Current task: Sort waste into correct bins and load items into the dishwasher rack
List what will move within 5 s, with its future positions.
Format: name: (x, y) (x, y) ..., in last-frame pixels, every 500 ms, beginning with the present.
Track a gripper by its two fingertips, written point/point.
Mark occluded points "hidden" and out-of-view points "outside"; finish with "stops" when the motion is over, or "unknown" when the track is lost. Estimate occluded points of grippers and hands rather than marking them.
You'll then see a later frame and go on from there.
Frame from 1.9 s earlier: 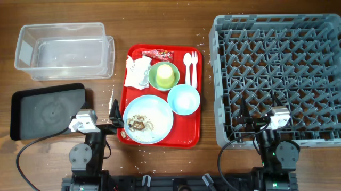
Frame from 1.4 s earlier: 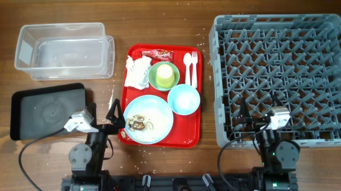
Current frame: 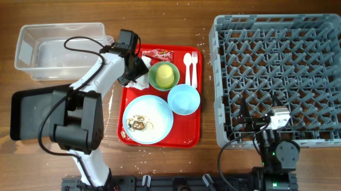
crumpled white napkin: (139, 73) (133, 59) (66, 55) (61, 55) stops
yellow cup: (165, 75) (165, 75) (165, 75) (165, 75) (168, 74) hidden (156, 51) (195, 52) (145, 63) (146, 80) (147, 83)
green bowl: (164, 76) (164, 76) (164, 76) (164, 76) (168, 73) (168, 72) hidden hidden (166, 68) (161, 58) (163, 58)
robot's left gripper: (128, 80)/(142, 72) (129, 59)/(129, 59) (59, 54)/(71, 37) (158, 73)/(180, 68) (157, 70)/(175, 68) (134, 49)/(145, 45) (152, 35)/(163, 31) (187, 51)/(200, 49) (135, 69)/(146, 64) (126, 65)/(141, 56) (124, 42)/(135, 36)

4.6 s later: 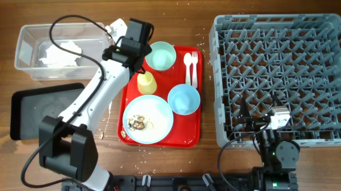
red candy wrapper: hidden (160, 52) (167, 50) (171, 50) (171, 51) (172, 51) (174, 50) (133, 46) (72, 46) (76, 60) (77, 61)
green bowl: (160, 56) (164, 59) (172, 65) (177, 68) stops
robot's left gripper: (125, 51)/(139, 42) (136, 48)/(145, 44) (149, 57)/(162, 54) (156, 53)/(156, 53) (144, 44)/(160, 39) (156, 53)/(165, 48) (162, 47)/(163, 47) (131, 25)/(131, 25) (39, 55)/(44, 41) (21, 82)/(32, 52) (22, 105)/(31, 73)
robot's right gripper: (243, 98)/(272, 96) (243, 98)/(272, 96) (243, 98)/(272, 96) (243, 98)/(272, 96) (243, 98)/(272, 96) (243, 98)/(272, 96) (243, 98)/(272, 96) (243, 98)/(272, 96) (243, 98)/(272, 96) (243, 98)/(272, 96) (266, 100)/(275, 87)

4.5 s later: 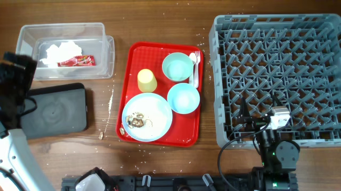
green bowl: (177, 67) (177, 67) (177, 67) (177, 67) (178, 65) (244, 36) (249, 42) (252, 50) stops
light blue bowl: (183, 98) (183, 98) (183, 98) (183, 98) (183, 98) (183, 98) (183, 98) (183, 98) (186, 93) (206, 84) (245, 73)
white plastic spoon: (192, 70) (192, 70) (192, 70) (192, 70) (192, 70) (190, 68) (190, 68) (190, 68) (189, 60) (188, 55) (188, 55)
robot's left gripper: (19, 87)/(29, 56) (22, 105)/(31, 73) stops
robot's right gripper: (243, 98)/(272, 96) (266, 97)/(277, 84) (179, 20)/(200, 11) (155, 57)/(171, 55) (166, 69)/(168, 69) (248, 24)/(248, 24) (247, 41)/(248, 48) (220, 43)/(237, 47) (164, 89)/(175, 90) (205, 52)/(206, 52) (255, 62)/(255, 62)

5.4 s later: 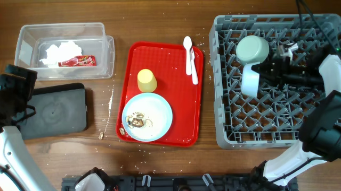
white plastic spoon: (188, 55) (188, 55) (188, 55) (188, 55) (188, 55) (201, 42) hidden hidden hidden (221, 56) (221, 56)
white plastic fork: (193, 66) (193, 66) (193, 66) (193, 66) (193, 66) (194, 66) (194, 66) (194, 66) (194, 67) (244, 25) (233, 55)
robot's right gripper: (252, 69)/(252, 71) (248, 68)/(248, 68) (294, 52)/(304, 62) (177, 43)/(199, 40) (181, 52)/(192, 51) (188, 44)/(191, 44) (217, 49)/(233, 46) (181, 51)/(197, 48) (193, 65)/(194, 65) (241, 25)/(243, 25) (200, 43)/(218, 42)

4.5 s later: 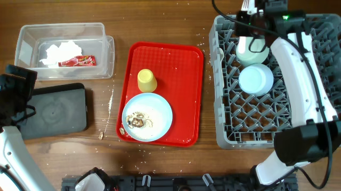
yellow cup: (147, 81) (147, 81) (147, 81) hidden (253, 22) (285, 55) (291, 62) stops
white plastic fork: (244, 25) (233, 55) (227, 72) stops
light blue plate: (147, 117) (147, 117) (147, 117) (147, 117) (147, 117) (147, 117) (147, 117) (147, 117) (147, 118) (145, 124) (129, 107)
red tray: (161, 94) (161, 94) (161, 94) (161, 94) (161, 94) (161, 94) (161, 94) (161, 94) (161, 95) (159, 99) (158, 100)
rice and food scraps: (141, 121) (141, 121) (141, 121) (141, 121) (141, 121) (141, 121) (141, 121) (141, 121) (141, 122) (139, 128) (123, 113)
robot's left gripper: (22, 105)/(31, 73) (22, 105)/(31, 73) (22, 105)/(31, 73) (22, 105)/(31, 73) (22, 105)/(31, 73) (22, 105)/(31, 73) (22, 105)/(31, 73) (132, 89)/(151, 78) (169, 110)/(177, 106) (167, 114)/(167, 114) (154, 101)/(154, 101)
robot's right gripper: (241, 25)/(243, 25) (200, 43)/(218, 42) (133, 79)/(154, 68) (140, 82)/(153, 75) (291, 18)/(310, 26) (289, 43)/(314, 57) (297, 11)/(315, 34) (300, 17)/(319, 41) stops

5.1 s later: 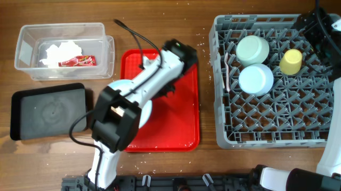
light blue plate: (127, 105) (80, 93) (49, 86) (50, 87) (51, 89) (63, 92) (148, 84) (155, 102) (155, 103) (211, 77) (327, 23)
rice and food scraps: (120, 110) (80, 105) (54, 104) (53, 112) (53, 118) stops
robot's left gripper: (148, 97)/(148, 97) (72, 57)/(72, 57) (45, 63)/(45, 63) (19, 73)/(19, 73) (28, 74)/(28, 74) (49, 74)/(49, 74) (176, 75)/(176, 75) (120, 75)/(141, 63) (43, 101)/(58, 73) stops
robot's right gripper: (300, 17)/(319, 41) (300, 17)/(319, 41) (300, 17)/(319, 41) (300, 17)/(319, 41) (300, 17)/(319, 41) (300, 17)/(319, 41) (300, 17)/(319, 41) (203, 30)/(227, 36) (174, 93)/(183, 91) (182, 95)/(182, 95) outside

